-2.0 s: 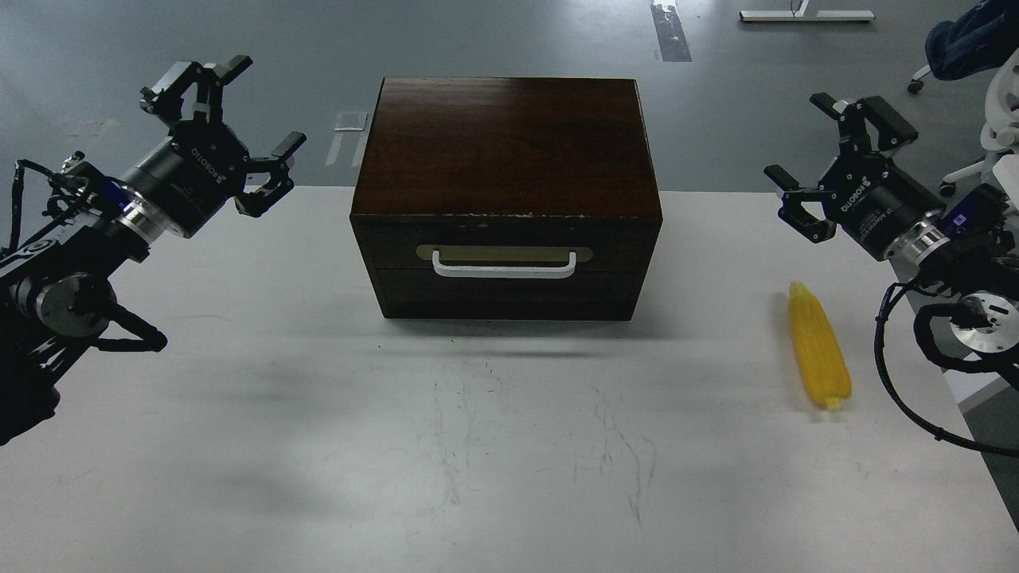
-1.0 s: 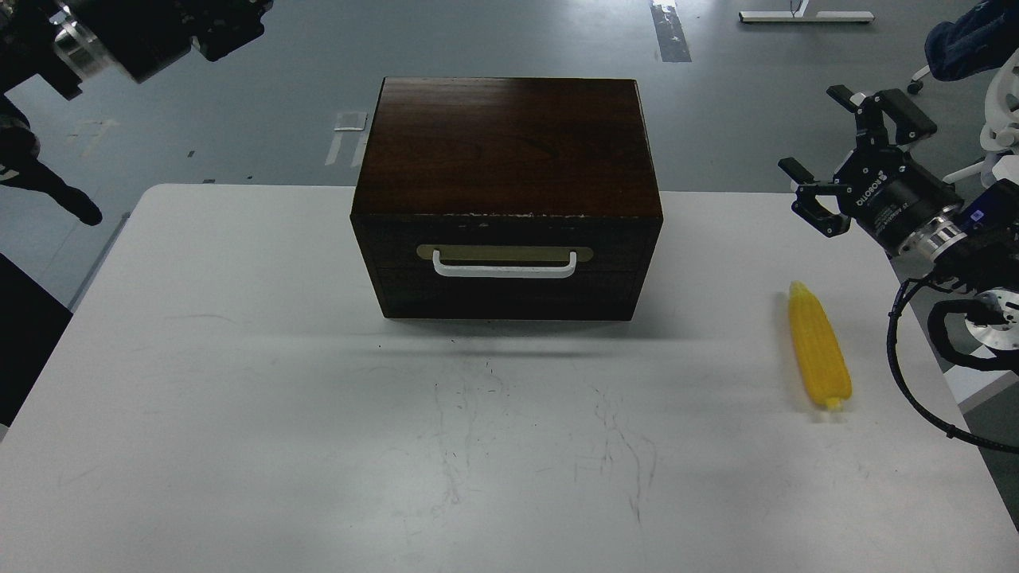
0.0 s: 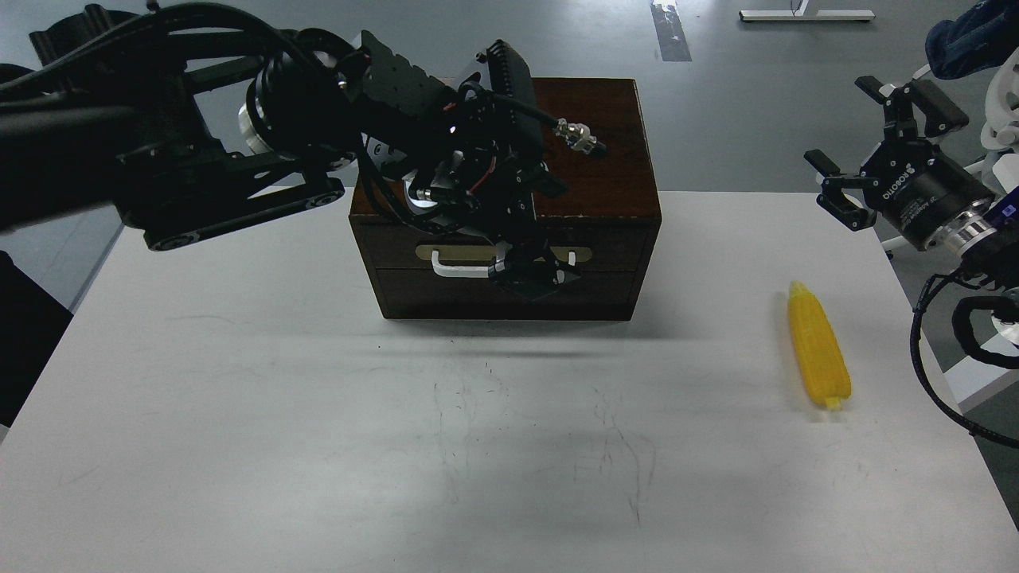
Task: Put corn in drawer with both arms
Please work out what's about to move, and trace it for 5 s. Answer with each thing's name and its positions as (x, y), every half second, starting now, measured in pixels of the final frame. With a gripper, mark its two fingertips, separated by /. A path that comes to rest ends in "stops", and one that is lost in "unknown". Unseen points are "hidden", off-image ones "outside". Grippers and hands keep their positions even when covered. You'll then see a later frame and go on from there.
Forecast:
dark wooden drawer with white handle: (506, 245) (506, 245) (506, 245) (506, 245) (506, 245) (506, 245) (506, 245) (506, 247) (506, 259) (506, 283) (506, 292)
robot's left gripper: (572, 277)/(560, 198) (539, 296)/(540, 218) (522, 317)/(523, 243) (512, 326)/(513, 253) (509, 322)/(508, 250) (499, 323)/(498, 252) (501, 332)/(501, 262) (511, 352)/(515, 282) (525, 376)/(535, 303) (525, 418)/(542, 341) (523, 416)/(541, 339)
robot's right gripper: (865, 82)/(815, 150) (868, 84)/(817, 152) (869, 84)/(818, 152) (872, 82)/(821, 150) (873, 85)/(821, 153) (874, 85)/(822, 153) (883, 83)/(829, 151) (893, 82)/(838, 150) (894, 86)/(839, 153) (896, 88)/(841, 155) (903, 85)/(847, 152)

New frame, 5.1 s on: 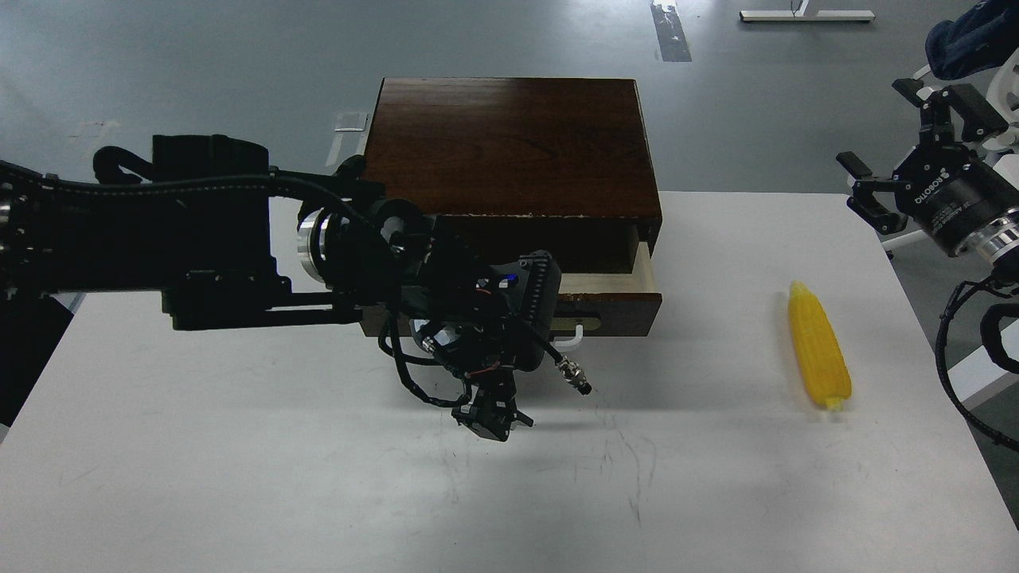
yellow corn cob: (818, 347) (818, 347) (818, 347) (818, 347) (818, 347) (818, 347) (818, 347) (818, 347) (817, 347) (814, 349) (800, 300)
robot's left gripper: (524, 409)/(542, 332) (523, 386)/(541, 305) (576, 307)/(559, 218) outside/(469, 60) (295, 42)/(328, 118) (309, 59)/(342, 133) (328, 61)/(361, 135) (338, 61)/(372, 136) stops
robot's right gripper: (902, 85)/(847, 153) (910, 84)/(854, 152) (936, 81)/(877, 151) (956, 86)/(897, 157) (954, 95)/(923, 165) (846, 254)/(887, 270) (835, 316)/(881, 328) (826, 337)/(871, 347) (816, 350)/(851, 359) (816, 366)/(822, 368) (808, 315)/(814, 316)

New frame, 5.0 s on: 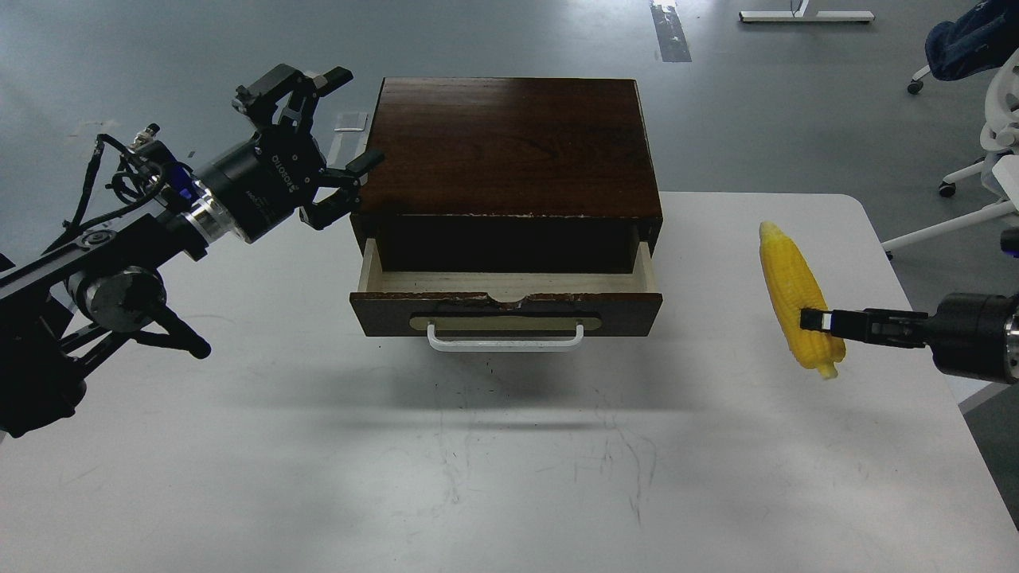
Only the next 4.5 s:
yellow corn cob: (799, 299) (750, 201) (651, 189) (542, 199) (510, 234) (500, 248) (512, 265) (526, 277) stops
robot's left gripper: (341, 64)/(374, 139) (337, 62)/(371, 137) (331, 59)/(365, 135) (323, 56)/(357, 132) (314, 51)/(349, 128) (307, 50)/(343, 127) (303, 54)/(339, 130) (299, 49)/(336, 126) (301, 51)/(339, 128) (308, 69)/(348, 143)
robot's right gripper: (808, 312)/(814, 312) (770, 213)/(776, 210) (666, 197)/(672, 191) (588, 220)/(590, 209) (558, 247)/(559, 235) (547, 277)/(550, 240) (553, 280)/(557, 226) (523, 191)/(555, 133) outside/(681, 37) (795, 77)/(756, 139)

